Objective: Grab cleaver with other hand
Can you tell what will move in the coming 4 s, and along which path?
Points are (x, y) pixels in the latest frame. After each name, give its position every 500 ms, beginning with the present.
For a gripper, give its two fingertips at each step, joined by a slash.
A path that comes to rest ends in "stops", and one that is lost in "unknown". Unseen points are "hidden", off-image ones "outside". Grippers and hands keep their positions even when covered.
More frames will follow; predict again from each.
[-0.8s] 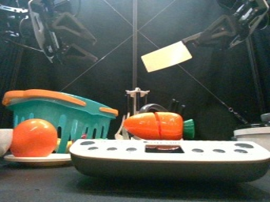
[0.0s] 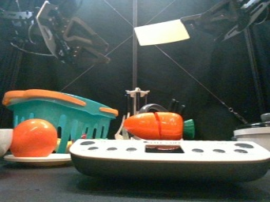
toy cleaver with black handle: (165, 31) (161, 39) (157, 46) (154, 48) (153, 50) (153, 50) (153, 50) (153, 49) (152, 53)
left gripper: (108, 48)/(110, 61) (123, 42)/(123, 56) (138, 35)/(136, 52) (140, 41)/(136, 56) (139, 43)/(135, 57) (138, 42)/(134, 57) (137, 42)/(134, 56) (136, 49)/(135, 52) (135, 51)/(133, 54)
right gripper: (188, 21)/(189, 25) (184, 29)/(186, 33) (181, 37)/(182, 41) (178, 38)/(179, 42) (177, 40)/(178, 44) (177, 41)/(178, 45) (177, 40)/(178, 44) (177, 40)/(178, 45) (184, 39)/(176, 50)

